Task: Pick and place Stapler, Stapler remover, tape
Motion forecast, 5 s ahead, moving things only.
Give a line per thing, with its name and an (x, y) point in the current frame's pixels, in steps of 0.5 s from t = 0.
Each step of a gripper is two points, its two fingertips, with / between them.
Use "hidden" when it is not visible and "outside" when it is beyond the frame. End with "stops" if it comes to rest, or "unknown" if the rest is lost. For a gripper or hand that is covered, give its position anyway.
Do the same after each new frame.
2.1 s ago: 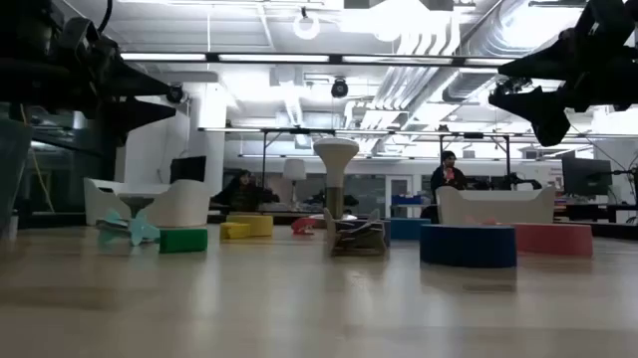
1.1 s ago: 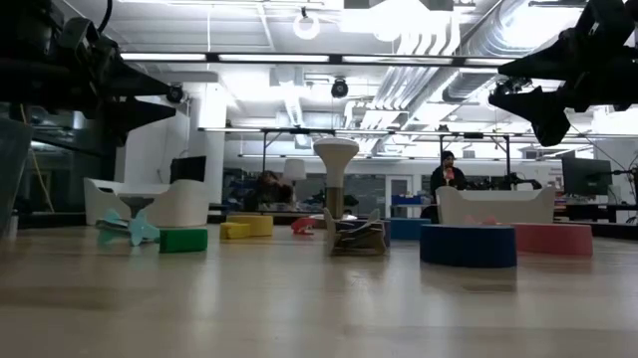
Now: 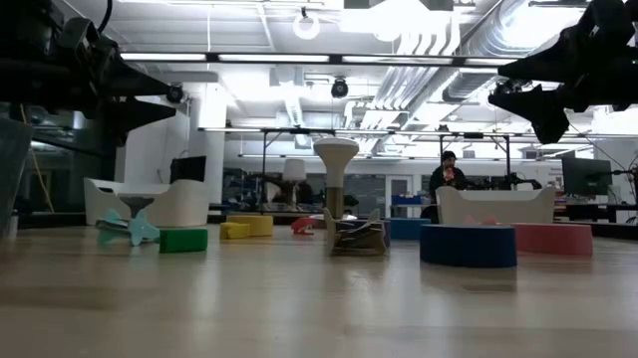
red tape roll: (550, 239) (550, 239) (550, 239) (550, 239) (550, 239) (550, 239) (550, 239) (550, 239) (554, 230) (558, 219) (540, 192)
robot's right gripper: (497, 75)/(488, 101) (494, 78)/(488, 102) (499, 74)/(489, 99) (490, 93)/(488, 114) (496, 105)/(507, 129) (502, 117)/(525, 139) (549, 169)/(584, 178) (560, 211)/(604, 212) (572, 246)/(611, 242) (601, 243)/(608, 242) (552, 193)/(556, 193)

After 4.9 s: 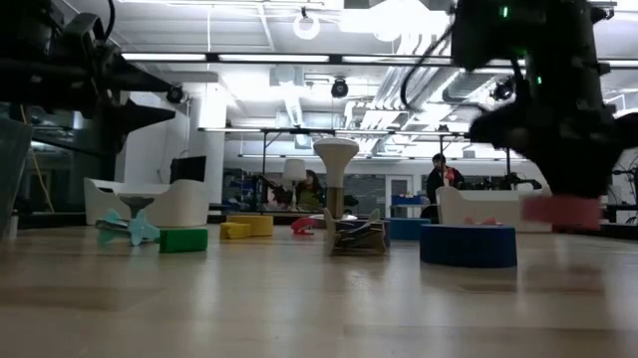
red tape roll: (561, 211) (455, 116) (382, 48) (358, 13) (346, 0) (331, 0) (324, 1) (318, 3) (311, 6) (244, 25) (135, 13)
robot's left gripper: (173, 118)/(171, 93) (174, 78)/(166, 45) (200, 42)/(192, 9) outside outside outside outside outside outside (247, 19)/(247, 13) outside
robot's right gripper: (574, 213)/(579, 213) (456, 117)/(459, 119) (377, 62)/(378, 64) (358, 28)/(358, 32) (341, 0)/(341, 4) (323, 7)/(324, 11) (321, 20)/(322, 23) (322, 23)/(323, 27) (325, 7)/(329, 25) (351, 20)/(356, 35) (353, 26)/(359, 40)

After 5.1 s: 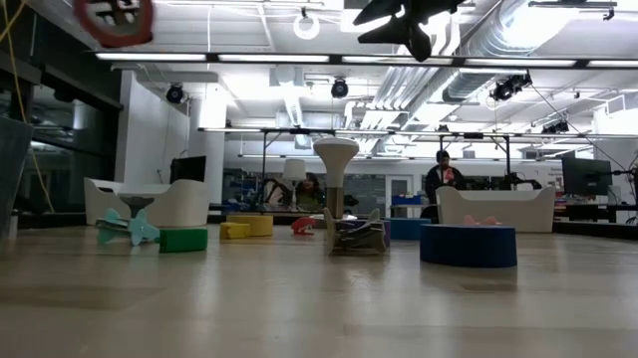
red tape roll: (114, 10) (14, 20) hidden hidden hidden hidden hidden hidden hidden hidden hidden
robot's left gripper: outside outside outside outside outside outside (101, 18)/outside (139, 15)/outside stops
robot's right gripper: (354, 27)/(359, 42) (357, 35)/(363, 49) (357, 31)/(361, 45) (361, 37)/(365, 51) (365, 42)/(369, 56) (376, 57)/(381, 71) (402, 52)/(398, 66) (470, 58)/(451, 75) (531, 140)/(479, 156) (517, 216)/(463, 217) (509, 245)/(458, 241)

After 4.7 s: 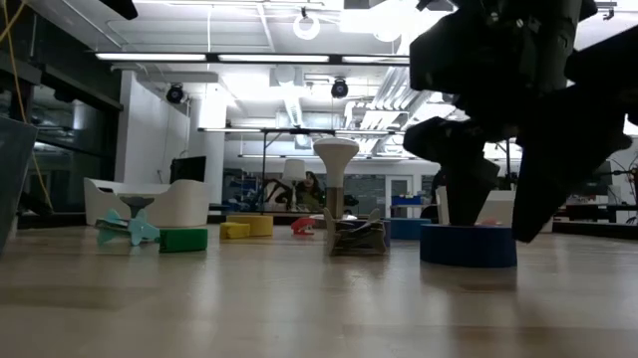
dark blue tape roll: (469, 246) (469, 246) (473, 245) (468, 218) (432, 116) hidden hidden hidden hidden hidden hidden
robot's left gripper: (135, 16)/outside (135, 17)/outside (134, 18)/outside (136, 17)/outside (201, 6)/outside outside outside outside outside outside outside
robot's right gripper: (515, 238)/(460, 235) (510, 249)/(464, 244) (517, 259)/(477, 252) (508, 249)/(499, 248) (394, 27)/(390, 33) outside outside outside outside outside outside

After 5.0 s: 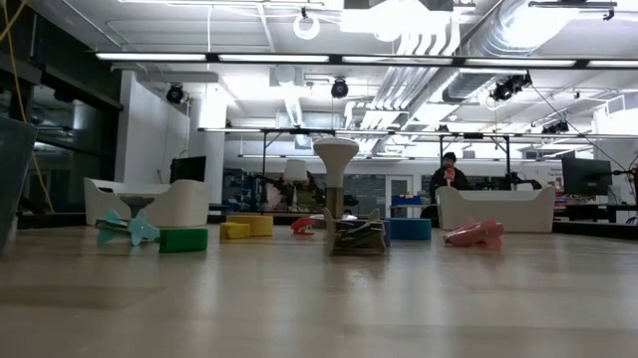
robot's left gripper: outside outside outside (61, 41)/(58, 36) outside outside outside outside outside outside (14, 1)/outside
robot's right gripper: outside outside outside outside outside outside outside outside outside/(355, 13) (394, 77)/(405, 88) (397, 150)/(416, 157)

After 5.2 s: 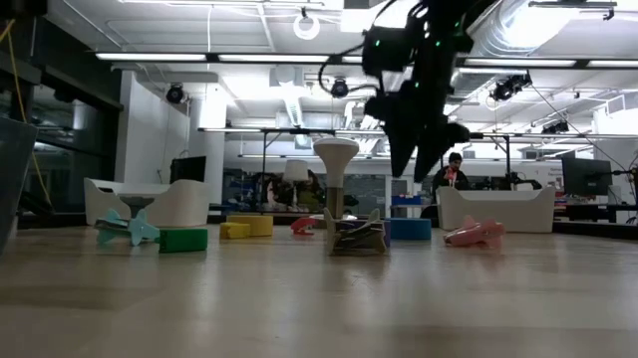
light blue tape roll: (409, 229) (409, 229) (409, 229) (417, 228) (427, 227) (425, 213) (374, 103) hidden hidden hidden hidden
robot's left gripper: outside (218, 12)/outside (251, 16)/(259, 6) (265, 30)/(273, 22) (265, 31)/(273, 24) (267, 31)/(275, 19) (280, 8)/outside outside outside stops
robot's right gripper: (399, 178)/(419, 182) (411, 203)/(430, 203) (410, 203)/(430, 204) (427, 235)/(450, 237) (440, 235)/(450, 236) (437, 225)/(439, 226) (366, 116)/(368, 118) outside outside outside outside

